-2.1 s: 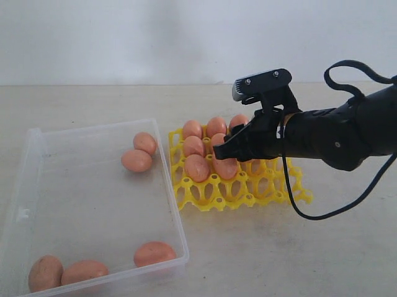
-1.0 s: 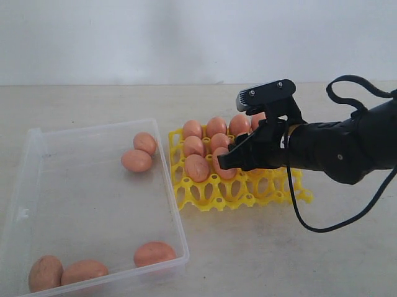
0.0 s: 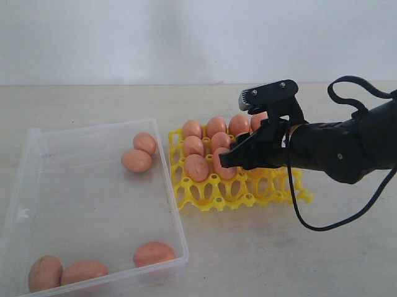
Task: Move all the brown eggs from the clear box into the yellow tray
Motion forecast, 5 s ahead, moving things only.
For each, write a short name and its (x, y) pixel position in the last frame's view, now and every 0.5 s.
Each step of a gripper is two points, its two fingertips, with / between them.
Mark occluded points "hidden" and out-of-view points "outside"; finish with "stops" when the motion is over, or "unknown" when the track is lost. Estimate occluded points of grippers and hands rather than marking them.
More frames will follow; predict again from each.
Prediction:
robot's right gripper: (232, 149)/(256, 142) (232, 150)/(256, 142) (229, 151)/(260, 141) (236, 133)/(272, 123) (130, 162)/(160, 132) (136, 231)/(152, 197) (124, 224)/(136, 189) (129, 228)/(140, 193) (130, 240)/(136, 204) (132, 255)/(138, 219) (135, 259)/(140, 223)

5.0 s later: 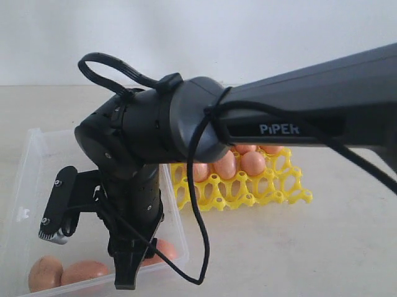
brown egg: (157, 253) (161, 246) (162, 244) (161, 243) (159, 242) (159, 242) (164, 245) stops
robot's right gripper: (135, 259)/(140, 223) (141, 260)/(144, 225) (150, 261)/(155, 226) (130, 257)/(140, 223) (119, 216)/(134, 185) (150, 239)/(148, 206) (150, 248)/(147, 214) (129, 218)/(159, 197) (123, 233)/(157, 216) (134, 249)/(167, 230) (141, 250)/(174, 232)

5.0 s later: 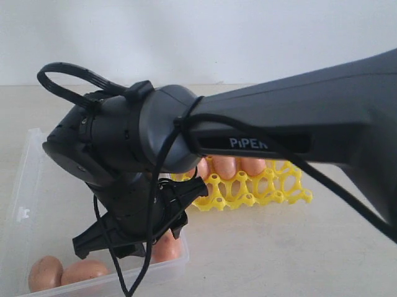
brown egg: (166, 246) (161, 248) (160, 249) (160, 249) hidden hidden (278, 135) (304, 122) (292, 137) (279, 146) (277, 147)
robot's right gripper: (141, 250)/(174, 232) (141, 255)/(174, 238) (138, 252)/(169, 233) (145, 264)/(170, 236) (125, 210)/(152, 187) (173, 154)/(204, 138) (269, 133)/(298, 127) (290, 133)/(320, 123) (279, 144)/(305, 135) (269, 154)/(294, 145) (266, 155)/(292, 146)

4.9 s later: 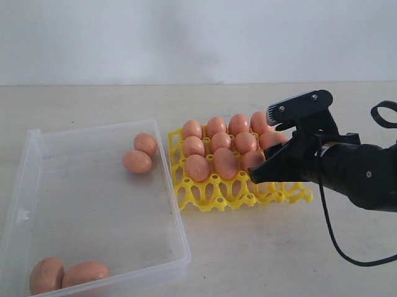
brown egg: (277, 146) (278, 149) (278, 151) (278, 151) (278, 151) (279, 152) hidden hidden (283, 161) (283, 161) hidden
robot's right gripper: (266, 155)/(291, 146) (266, 158)/(292, 149) (266, 160)/(291, 151) (267, 159)/(292, 151) (267, 160)/(292, 152) (267, 160)/(292, 151) (265, 161)/(296, 152) (267, 153)/(298, 144) (277, 147)/(305, 139) (298, 127)/(315, 123) (273, 143)/(273, 143)

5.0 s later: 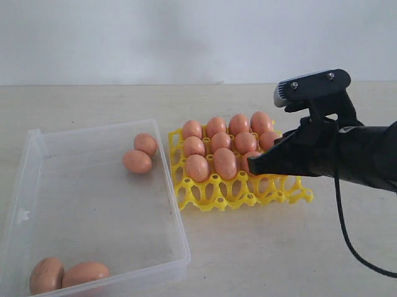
robot's right gripper: (277, 144)/(277, 144) (198, 166)/(198, 166) (156, 157)/(156, 157) (157, 156)/(157, 156) (161, 141)/(161, 141) (169, 86)/(169, 86) (168, 61)/(169, 61) outside outside outside outside

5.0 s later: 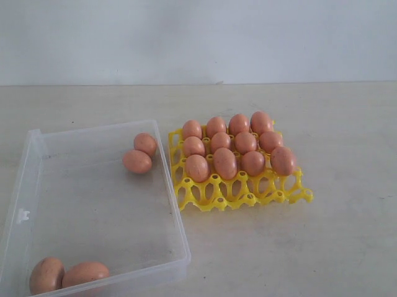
robot's right gripper: outside outside (121, 20)/(121, 20) (104, 111)/(104, 111) (110, 128)/(110, 128) (99, 140)/(99, 140) (64, 150)/(96, 116) (103, 153)/(121, 125) (112, 162)/(129, 136) (127, 173)/(142, 148) (122, 175)/(138, 150)

